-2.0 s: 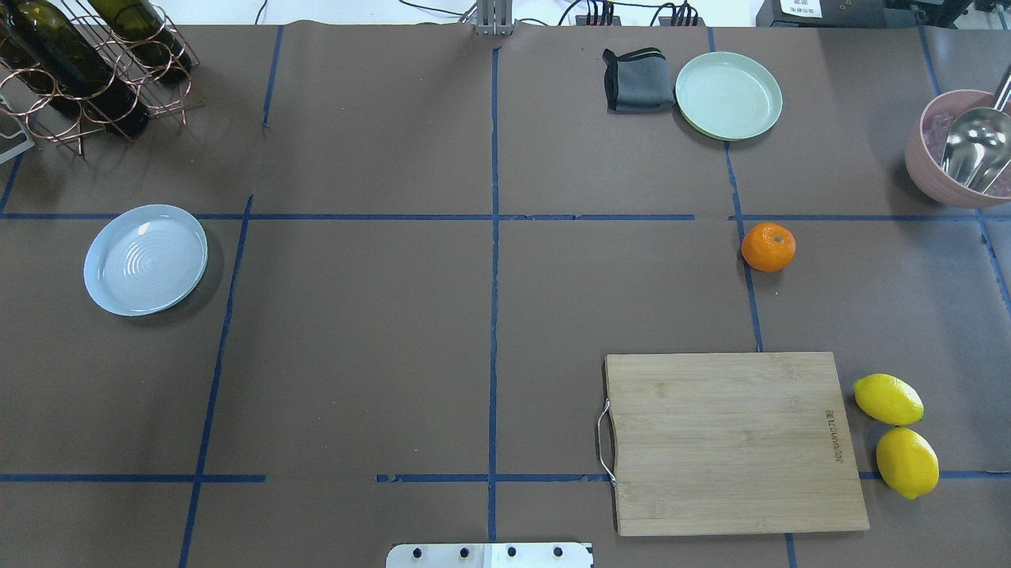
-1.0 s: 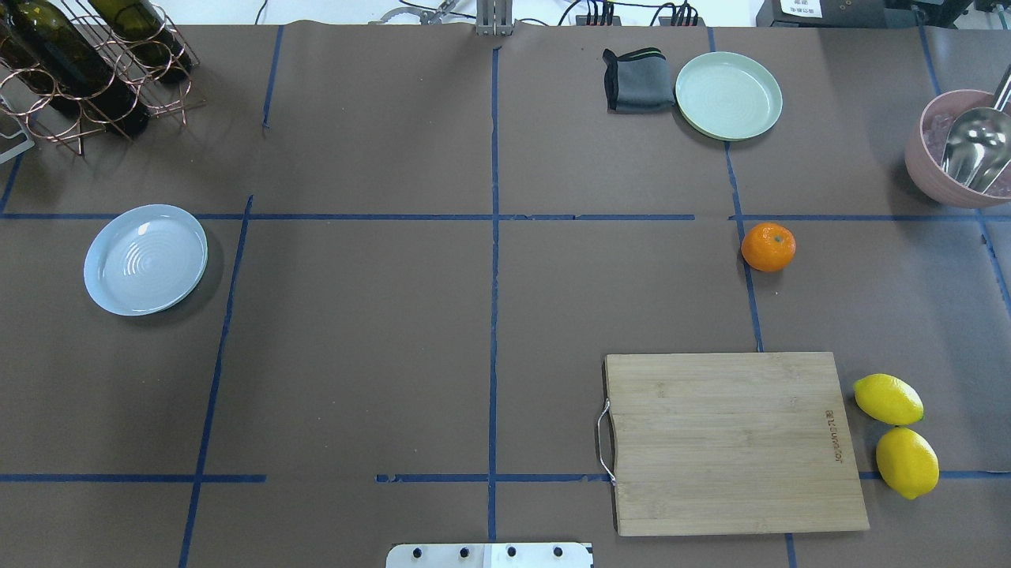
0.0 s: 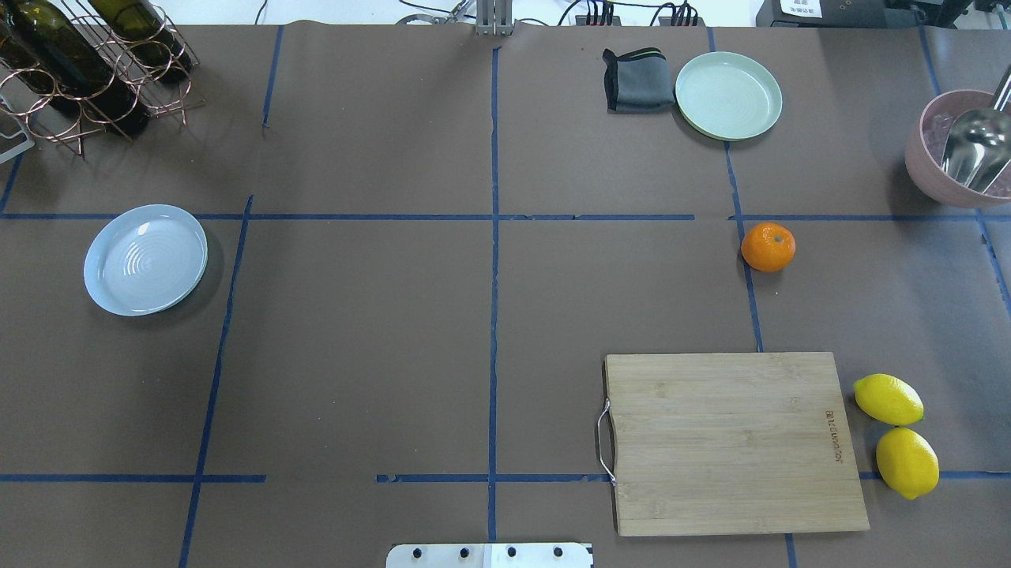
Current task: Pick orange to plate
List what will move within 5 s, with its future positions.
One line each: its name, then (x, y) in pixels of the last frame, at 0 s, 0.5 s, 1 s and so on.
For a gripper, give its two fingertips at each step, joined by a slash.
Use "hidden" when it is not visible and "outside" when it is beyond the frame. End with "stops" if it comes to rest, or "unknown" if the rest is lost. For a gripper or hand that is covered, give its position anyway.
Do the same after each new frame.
light blue plate: (145, 259) (145, 259) (145, 259) (145, 259) (145, 259) (145, 259) (146, 258) (152, 237) (158, 217) (183, 177) (297, 159)
robot's left gripper: outside outside/(33, 235) (24, 251)/(74, 250) (47, 246)/(92, 245) (70, 246)/(106, 246) (81, 251)/(112, 251) (90, 258)/(114, 259) (100, 260)/(104, 260) (93, 250)/(94, 250) (115, 183)/(116, 183) (231, 169)/(233, 169)
robot's right gripper: outside outside outside outside outside outside outside outside outside (926, 169)/(989, 178) (827, 211)/(888, 215)

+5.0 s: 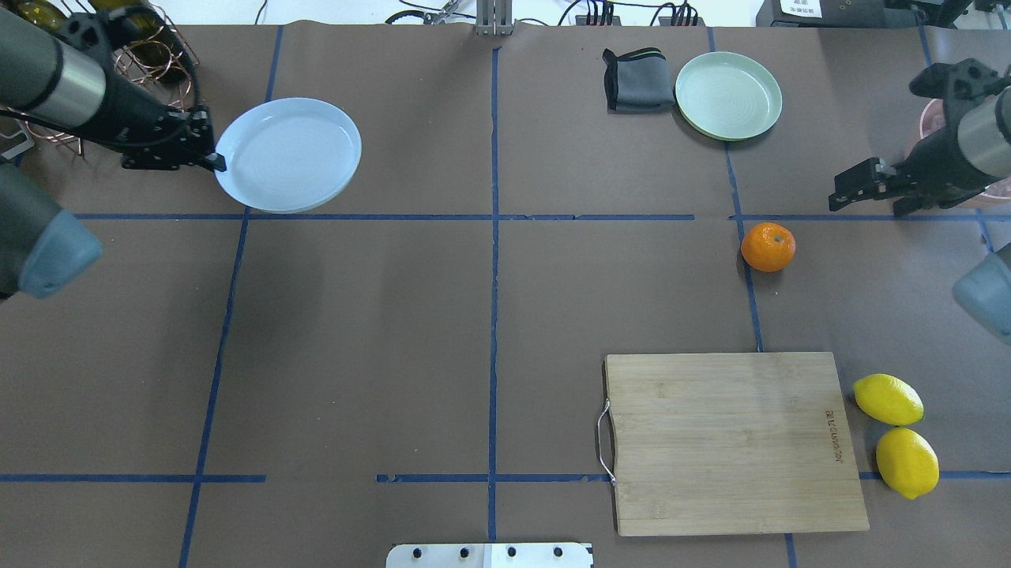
light blue plate: (288, 155) (418, 210) (493, 260) stops
orange: (768, 246) (768, 246) (768, 246) (768, 246) (768, 246) (768, 246) (767, 246) (757, 233) (710, 224) (602, 233) (546, 241)
robot's left gripper: (220, 166)/(222, 166) (360, 229)/(362, 229) (437, 282)/(438, 282) (428, 272)/(443, 263) (378, 237)/(426, 210) (361, 225)/(412, 196) (350, 224)/(401, 195) (334, 209)/(387, 182) (247, 171)/(309, 160) (98, 162)/(164, 166) (39, 175)/(105, 183)
robot's right gripper: (832, 207)/(893, 212) (779, 230)/(839, 229) (767, 232)/(826, 230) (766, 236)/(825, 233) (747, 239)/(804, 235) (744, 245)/(800, 241) (742, 252)/(798, 248) (742, 243)/(787, 239) (687, 220)/(733, 219) (580, 231)/(626, 235) (521, 242)/(567, 246)

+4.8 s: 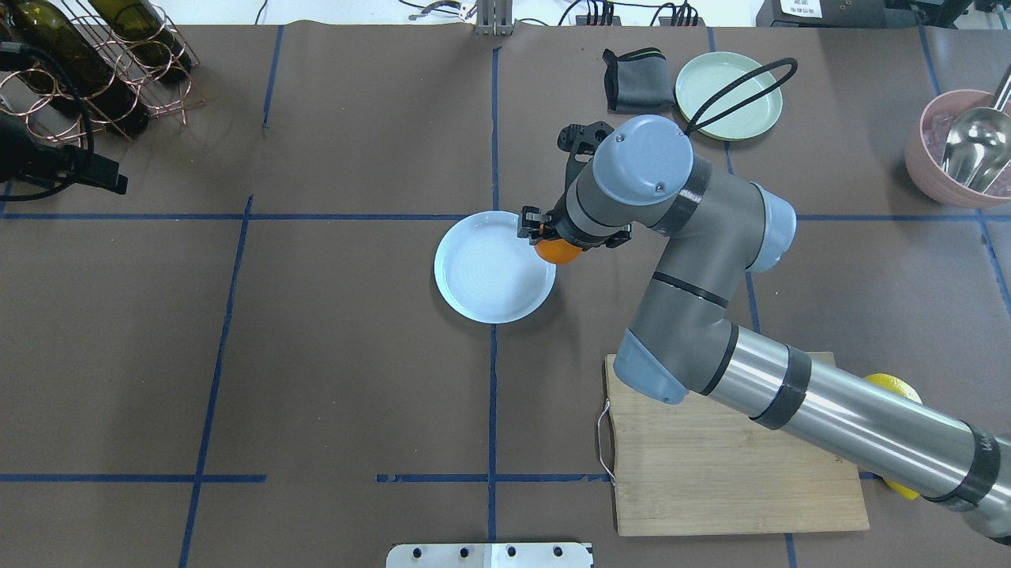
orange: (558, 240) (524, 244) (499, 248) stops
robot's left gripper: (58, 179)/(124, 184) outside/(67, 166) outside/(43, 156) outside/(43, 160) outside outside outside outside outside outside outside
robot's right gripper: (538, 239)/(584, 243) (492, 247)/(538, 250) (477, 252)/(531, 255) (472, 241)/(530, 244) (546, 207)/(613, 206) (729, 184)/(801, 174) (942, 173)/outside outside outside outside outside

